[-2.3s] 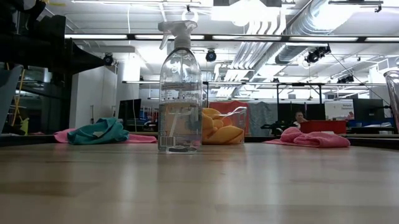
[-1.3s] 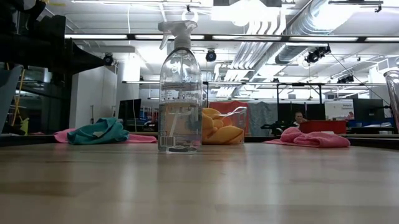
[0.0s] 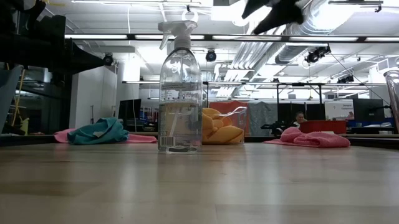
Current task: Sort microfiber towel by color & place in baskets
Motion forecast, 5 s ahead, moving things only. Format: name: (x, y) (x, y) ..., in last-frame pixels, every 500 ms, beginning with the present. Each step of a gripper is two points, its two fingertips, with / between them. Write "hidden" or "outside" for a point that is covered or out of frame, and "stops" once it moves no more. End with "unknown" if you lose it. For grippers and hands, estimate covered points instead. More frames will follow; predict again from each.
teal microfiber towel: (98, 132) (98, 132) (98, 132) (98, 132) (98, 133) (103, 105) (117, 31) (28, 5) (69, 11) (137, 11) (167, 17)
robot's left gripper: (104, 63)/(104, 63) (102, 38)/(102, 38) (116, 56)/(121, 51) (107, 106)/(116, 105) (106, 123)/(115, 124) (110, 115)/(111, 115) outside outside outside outside outside
robot's right gripper: (242, 20)/(253, 33) (208, 11)/(217, 29) (213, 25)/(222, 39) (219, 39)/(228, 53) (220, 41)/(230, 55) (221, 41)/(229, 54) (221, 41)/(229, 54) (221, 41)/(229, 54) (224, 46)/(233, 58) outside/(237, 8) outside

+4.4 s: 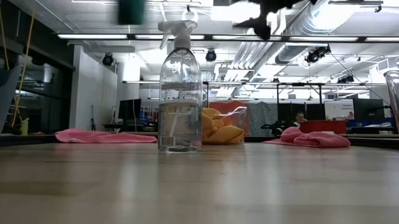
teal microfiber towel: (131, 9) (161, 16) (192, 22) (206, 22) (211, 14) (262, 12) hidden hidden hidden hidden hidden
clear plastic basket: (394, 96) (394, 96) (394, 96) (394, 96) (394, 96) (394, 96) (394, 96) (394, 96) (394, 96) (395, 92) (397, 82)
robot's right gripper: (232, 3)/(233, 26) outside outside outside outside outside outside outside outside outside outside

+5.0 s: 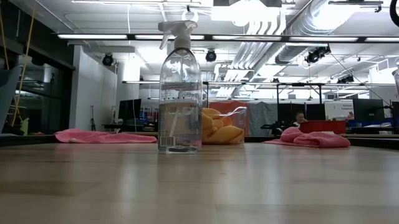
pink microfiber towel: (104, 137) (104, 137) (104, 137) (104, 137) (104, 137) (104, 137) (104, 137) (104, 137) (100, 139) (104, 131) (64, 84)
robot's left gripper: outside outside outside outside (109, 79)/(116, 79) (88, 130)/(98, 131) (98, 123)/(110, 124) (96, 141)/(108, 142) (106, 145)/(108, 145) (101, 120)/(101, 120) outside
robot's right gripper: outside outside outside outside (302, 2)/(301, 15) (291, 9)/(293, 19) (287, 13)/(291, 22) (292, 11)/(297, 23) (300, 2)/(302, 18) outside/(301, 14) outside/(287, 10)

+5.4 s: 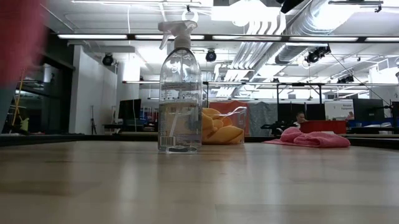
pink microfiber towel: (17, 37) hidden hidden (12, 65) hidden hidden hidden hidden hidden hidden hidden
pink microfiber towel: (310, 139) (310, 139) (310, 139) (310, 139) (310, 139) (310, 139) (310, 139) (310, 139) (310, 139) (309, 138) (301, 119)
robot's left gripper: outside outside outside outside outside outside outside (110, 13)/(116, 3) (117, 22)/(125, 15) (123, 23)/(131, 15) outside
robot's right gripper: (279, 4)/(284, 12) (275, 8)/(281, 15) (273, 9)/(279, 16) (273, 8)/(279, 16) (273, 9)/(279, 16) (274, 9)/(280, 17) (261, 13)/(276, 24) (286, 96)/(301, 98) (307, 127)/(325, 128) (302, 147)/(318, 148) (306, 123)/(306, 123)

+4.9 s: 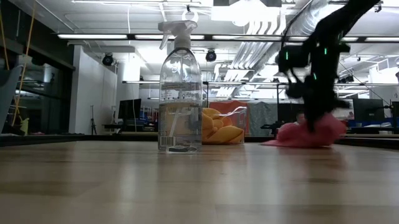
pink microfiber towel: (308, 133) (255, 25) (213, 12) (182, 11) (173, 8) (164, 5) (124, 15) hidden hidden hidden hidden
robot's right gripper: (313, 135)/(313, 135) outside outside outside outside outside outside outside outside outside outside

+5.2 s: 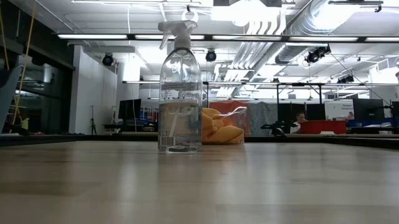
robot's left gripper: outside outside outside outside (146, 27)/(146, 26) (123, 44)/(123, 44) (112, 66)/(112, 66) (110, 68)/(110, 68) (110, 67)/(110, 67) (107, 71)/(107, 71) (102, 85)/(102, 85)
robot's right gripper: outside outside outside outside outside outside outside (298, 33)/(298, 33) (300, 42)/(300, 42) (303, 52)/(303, 52) (306, 76)/(306, 76)

